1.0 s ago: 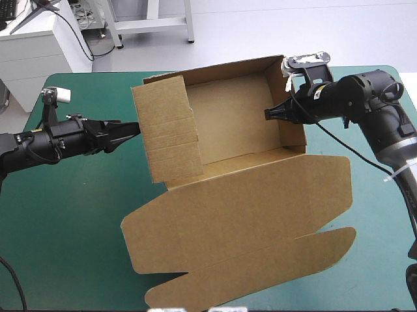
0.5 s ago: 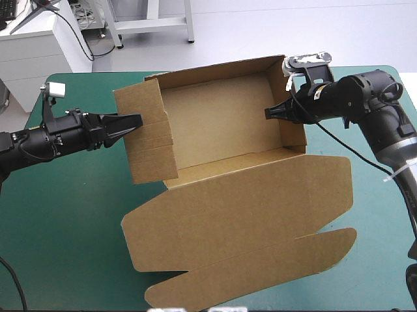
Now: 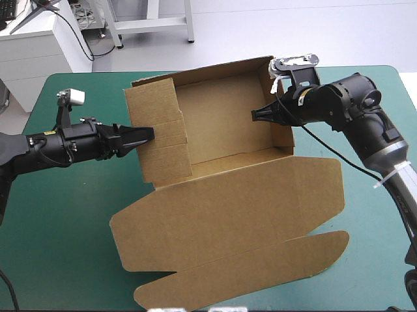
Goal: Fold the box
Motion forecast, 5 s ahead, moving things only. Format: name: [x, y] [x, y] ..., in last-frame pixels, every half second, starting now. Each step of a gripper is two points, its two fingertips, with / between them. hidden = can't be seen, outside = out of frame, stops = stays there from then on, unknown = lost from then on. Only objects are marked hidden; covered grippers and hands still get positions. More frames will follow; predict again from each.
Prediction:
brown cardboard box: [225, 184] [218, 184] [211, 184] [209, 184] [216, 186] [220, 193] [220, 207] [222, 216] [221, 217] [223, 215] [223, 214]
left gripper: [153, 131]/[154, 136] [151, 127]/[153, 132] [149, 123]/[151, 128] [147, 123]/[151, 128] [142, 129]/[147, 132] [140, 135]/[146, 136] [152, 146]/[158, 147] [160, 157]/[166, 159] [163, 158]/[169, 159] [156, 155]/[184, 159] [153, 114]/[183, 117]
right gripper: [270, 111]/[276, 110] [264, 113]/[270, 111] [258, 114]/[264, 113] [254, 116]/[260, 114] [257, 118]/[263, 117] [263, 127]/[269, 126] [269, 144]/[275, 143] [271, 159]/[277, 157] [272, 161]/[278, 159] [256, 160]/[284, 157] [255, 134]/[288, 132]

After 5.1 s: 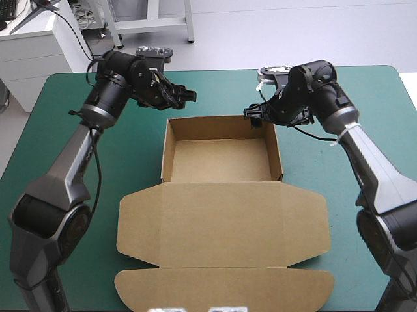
brown cardboard box: [223, 214] [223, 214] [223, 214] [223, 216] [255, 200] [328, 171] [358, 176] [359, 180] stops
left gripper: [151, 103]/[182, 107] [134, 142]/[154, 157] [118, 180]/[127, 206] [103, 216]/[105, 239] [96, 239]/[96, 244] [95, 242]/[95, 246] [95, 241]/[95, 246] [95, 240]/[95, 245] [91, 227]/[92, 232] [88, 221]/[91, 226] [95, 237]/[99, 242]
right gripper: [256, 127]/[289, 125] [257, 139]/[289, 136] [258, 151]/[290, 147] [263, 160]/[285, 156] [303, 144]/[309, 143] [382, 121]/[386, 121] [415, 131]/[416, 134] [409, 133]/[416, 140] [392, 99]/[411, 105] [350, 156]/[373, 153] [352, 200]/[358, 200]

